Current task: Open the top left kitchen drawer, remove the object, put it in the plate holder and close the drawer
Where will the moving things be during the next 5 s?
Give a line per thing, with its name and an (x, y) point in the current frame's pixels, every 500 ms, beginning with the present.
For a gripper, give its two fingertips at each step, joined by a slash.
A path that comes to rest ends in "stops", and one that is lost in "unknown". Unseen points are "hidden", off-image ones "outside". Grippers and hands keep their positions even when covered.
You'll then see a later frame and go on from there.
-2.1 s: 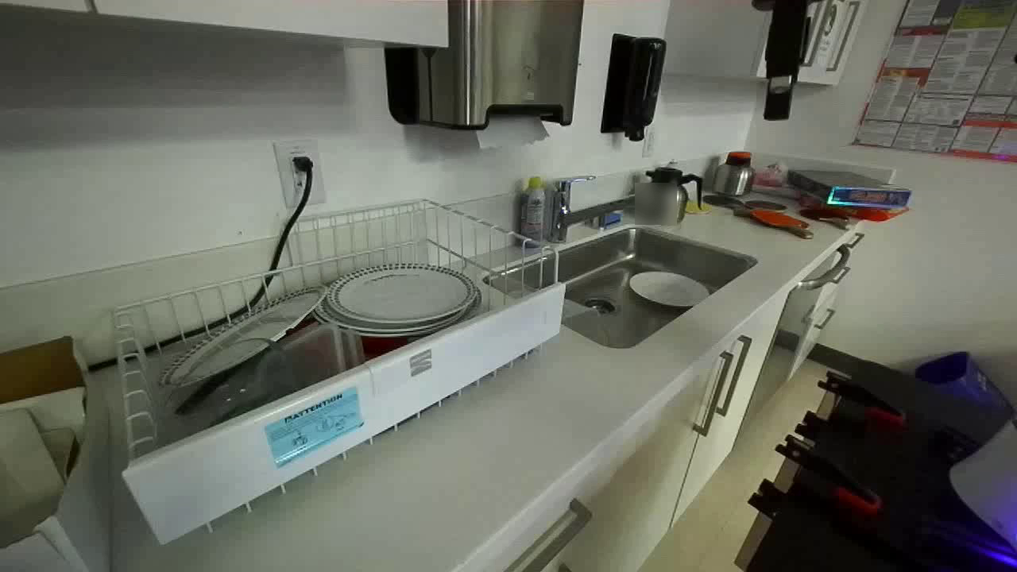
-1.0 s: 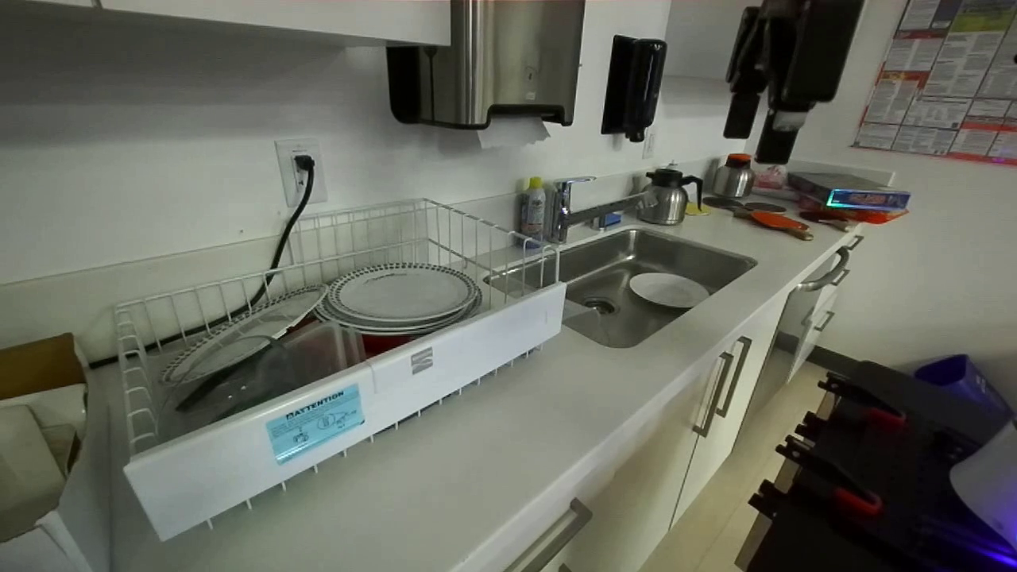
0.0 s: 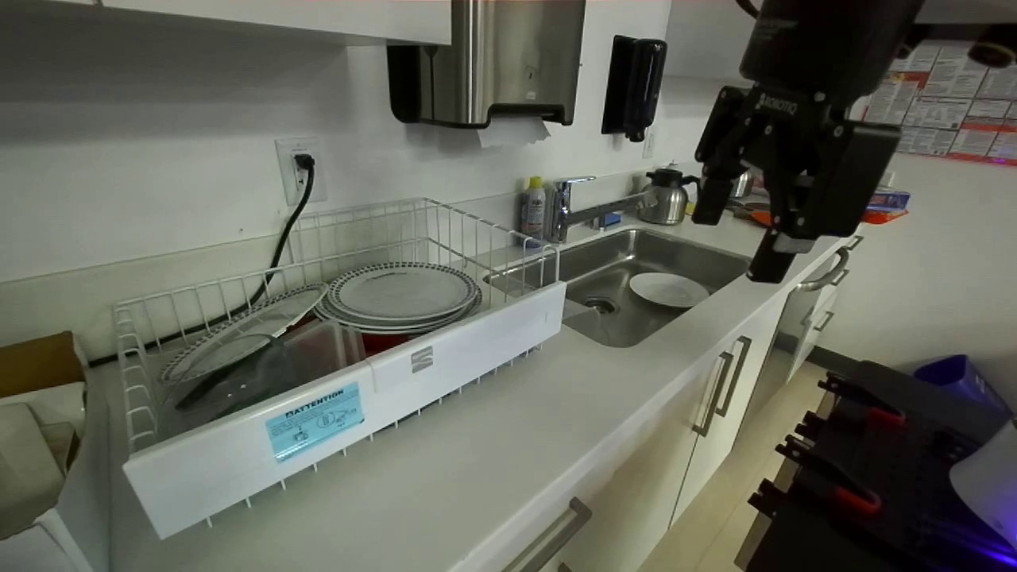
gripper: (701, 225)/(757, 277) (734, 289)/(827, 381) (674, 388)/(759, 499) (660, 446)/(746, 558) (671, 443)/(759, 553) (746, 529)/outside (688, 514)/outside outside outside outside outside

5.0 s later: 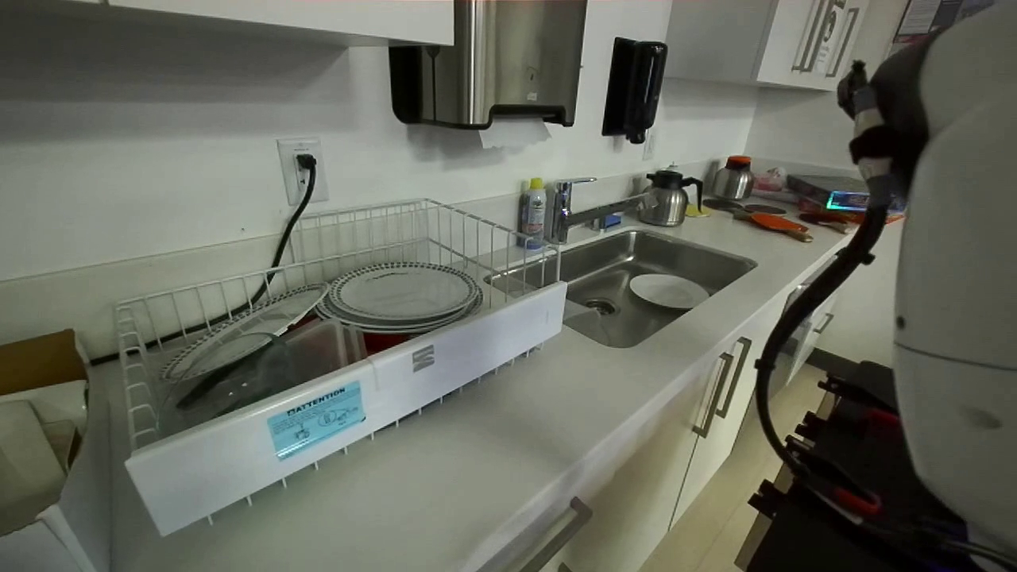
white-fronted wooden drawer: (543, 537) (543, 537) (543, 537) (543, 537) (543, 537) (544, 537) (548, 538) (551, 538) (563, 537) (589, 533) (612, 531)

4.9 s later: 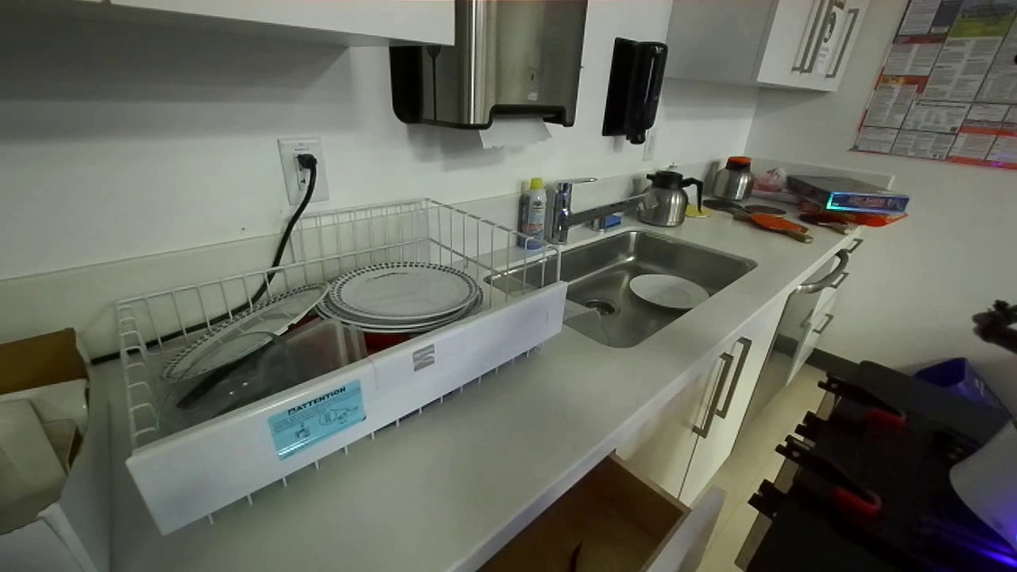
black plastic utensil: (574, 561) (594, 567) stops
gripper: outside outside outside outside outside outside outside outside (678, 531)/outside (633, 462)/outside (600, 444)/outside

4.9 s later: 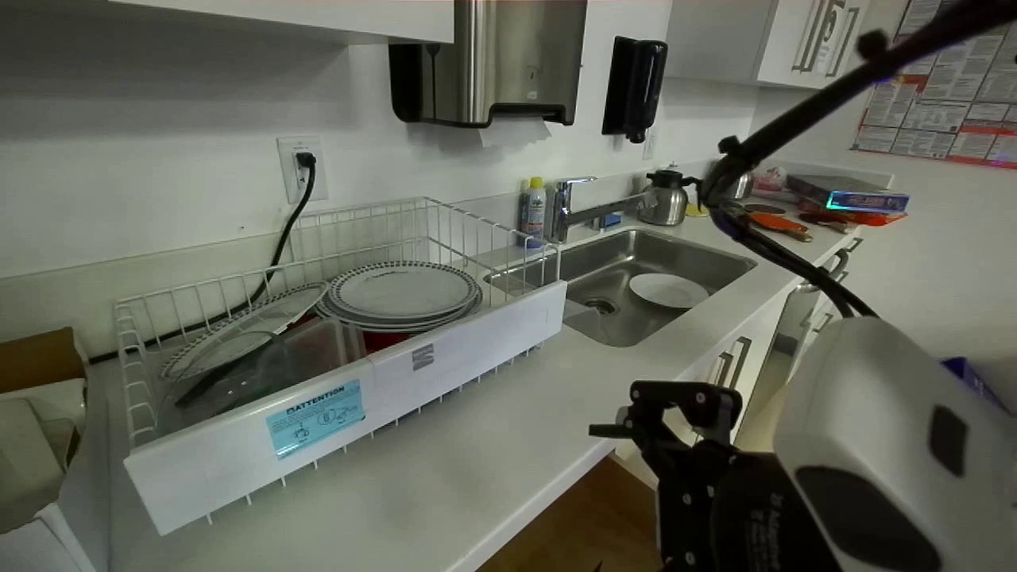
gripper: (599, 444)/outside (603, 417)/(590, 538) (610, 416)/(588, 503) (610, 481)/outside (624, 496)/outside (622, 532)/outside (606, 546)/outside outside outside outside outside

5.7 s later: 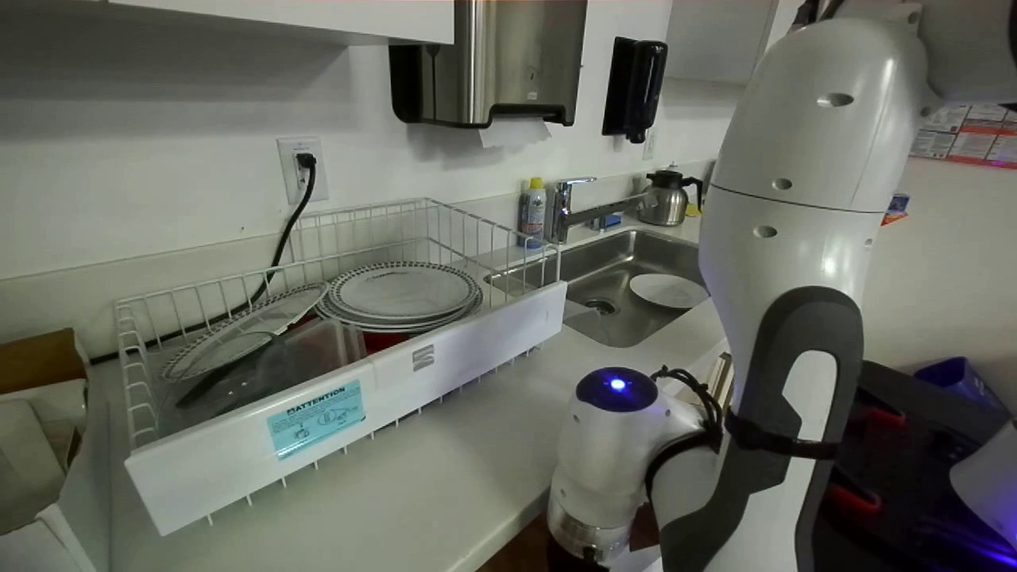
black plastic utensil: hidden hidden hidden hidden (542, 569) hidden hidden hidden (642, 400) (634, 331) (598, 280)
gripper: outside outside outside outside outside outside (695, 550)/(692, 560) (688, 540)/(685, 550) (679, 377)/(676, 386) (669, 253)/(667, 261) (644, 255)/(642, 262)

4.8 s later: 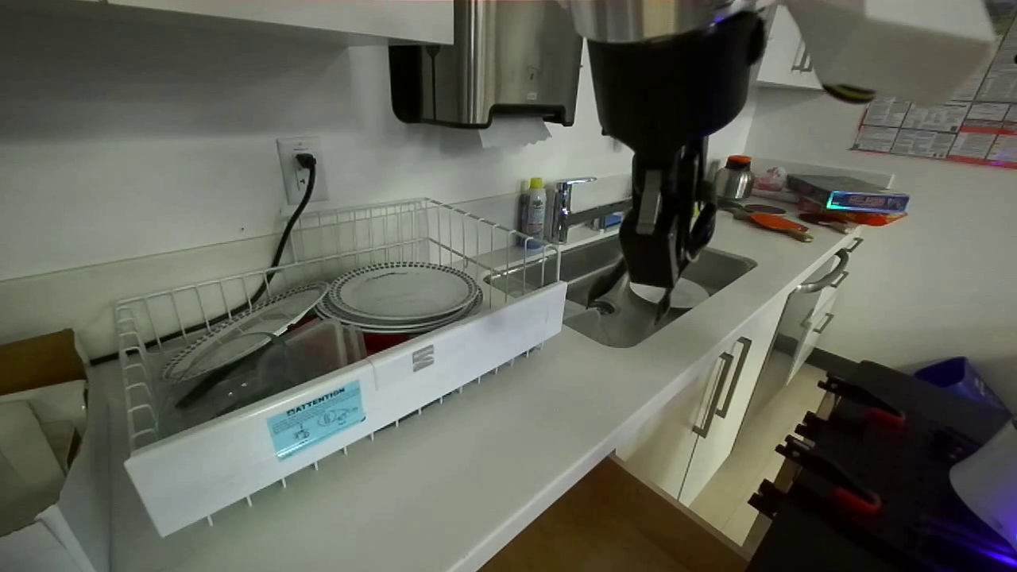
black plastic utensil: (629, 289) (551, 266) (472, 243) (425, 237) (443, 268) (460, 298) (466, 308) stops
gripper: (669, 260)/(667, 268) (587, 229)/(585, 236) (484, 194)/(482, 200) (423, 217)/(421, 223) (415, 232)/(405, 255) (405, 215)/(381, 268) (393, 207)/(356, 268) (463, 183)/(445, 258) (529, 243)/(556, 327) (625, 313)/(683, 405) (636, 331)/(703, 429)

